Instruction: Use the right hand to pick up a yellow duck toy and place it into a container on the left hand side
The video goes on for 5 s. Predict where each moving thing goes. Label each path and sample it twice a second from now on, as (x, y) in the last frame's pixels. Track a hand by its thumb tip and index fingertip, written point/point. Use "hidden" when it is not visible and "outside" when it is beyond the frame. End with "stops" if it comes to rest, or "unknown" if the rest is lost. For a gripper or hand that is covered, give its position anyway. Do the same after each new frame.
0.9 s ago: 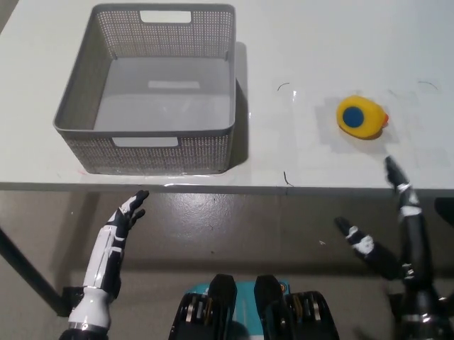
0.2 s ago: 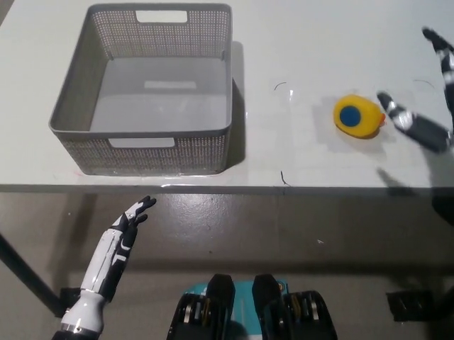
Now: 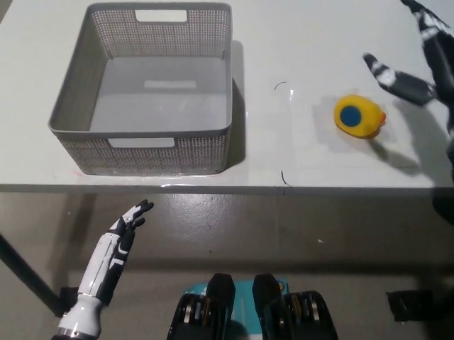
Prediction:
yellow rubber duck: (359, 116) (363, 116) (363, 116) (363, 116) (363, 116) (360, 115) (360, 113) (360, 102) (352, 81) (301, 38) (221, 3)
left robot hand: (144, 220)/(152, 204) (141, 220)/(150, 204) (138, 222)/(146, 205) (133, 223)/(141, 207) (132, 225)/(139, 208) (130, 224)/(137, 208) (127, 222)/(133, 206) (126, 221)/(132, 205) (124, 221)/(131, 205) (125, 221)/(131, 206) (128, 223)/(135, 208)
right robot hand: (366, 56)/(403, 0) (332, 74)/(355, 25) (340, 101)/(355, 61) (353, 118)/(357, 83) (345, 139)/(355, 93) (342, 132)/(350, 93) (354, 120)/(350, 91) (352, 109)/(349, 81) (343, 88)/(342, 57) (293, 43)/(292, 19) (215, 8)/(211, 0)

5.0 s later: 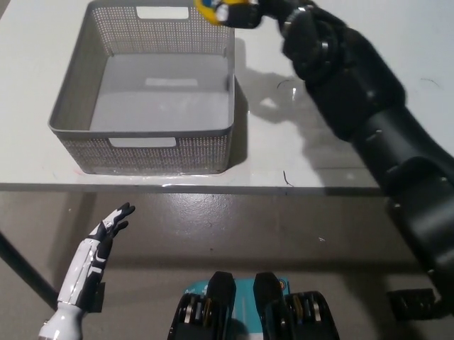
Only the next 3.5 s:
yellow rubber duck: (221, 3) (179, 17) (163, 110) (131, 121) (166, 104) stops
left robot hand: (128, 223)/(135, 208) (133, 222)/(140, 208) (137, 221)/(145, 206) (140, 222)/(148, 208) (138, 227)/(146, 212) (127, 251)/(136, 235) (119, 258)/(127, 241) (112, 256)/(119, 239)
right robot hand: (215, 8)/(211, 0) (172, 20)/(168, 0) (168, 36)/(179, 0) (187, 1)/(223, 0) (241, 24)/(302, 0) (290, 166)/(333, 84) (289, 296)/(324, 203) (276, 336)/(304, 248)

